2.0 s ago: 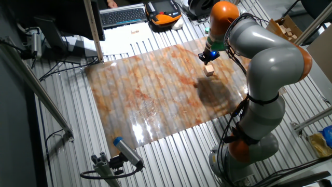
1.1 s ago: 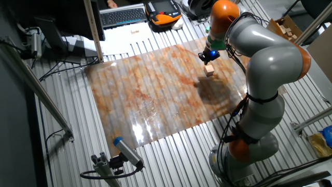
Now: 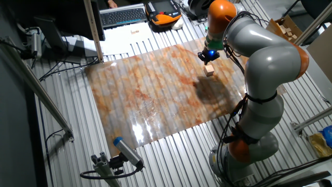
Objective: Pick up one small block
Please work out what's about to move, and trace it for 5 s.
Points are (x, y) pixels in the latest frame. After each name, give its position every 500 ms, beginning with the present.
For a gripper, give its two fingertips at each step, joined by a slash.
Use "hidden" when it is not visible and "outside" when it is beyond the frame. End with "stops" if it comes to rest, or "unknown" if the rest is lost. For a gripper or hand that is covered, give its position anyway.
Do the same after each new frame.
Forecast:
gripper: (205, 63)/(205, 63) (205, 63)/(205, 63) (207, 63)/(207, 63) (211, 63)/(211, 63) (213, 62)/(213, 62) (212, 63)/(214, 63) (213, 63)/(214, 63) (213, 63)/(213, 63) (213, 63)/(214, 63) (211, 64)/(216, 63) (211, 65)/(217, 63)

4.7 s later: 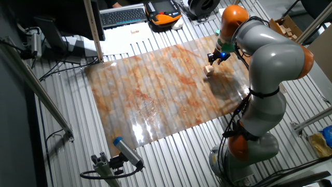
gripper: (211, 64)/(217, 63) (211, 65)/(217, 63) (210, 65)/(217, 64) (209, 65)/(218, 63) (208, 66)/(217, 64) (206, 65)/(216, 63) (205, 65)/(217, 63) (205, 66)/(216, 64) stops

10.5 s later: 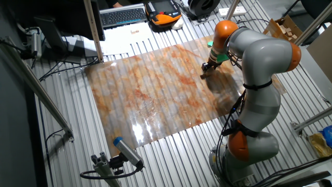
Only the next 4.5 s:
small wooden block: (209, 70) (209, 70) (209, 70) (210, 69) (210, 68) (211, 66) (208, 65) (204, 65) (201, 66) (200, 67)
gripper: (204, 71)/(213, 68) (205, 71)/(211, 69) (206, 70)/(211, 68) (206, 70)/(212, 68) (207, 69)/(213, 67) (207, 66)/(213, 65) (203, 65)/(210, 64) (200, 65)/(206, 64) (197, 66)/(204, 65) (195, 67)/(202, 66)

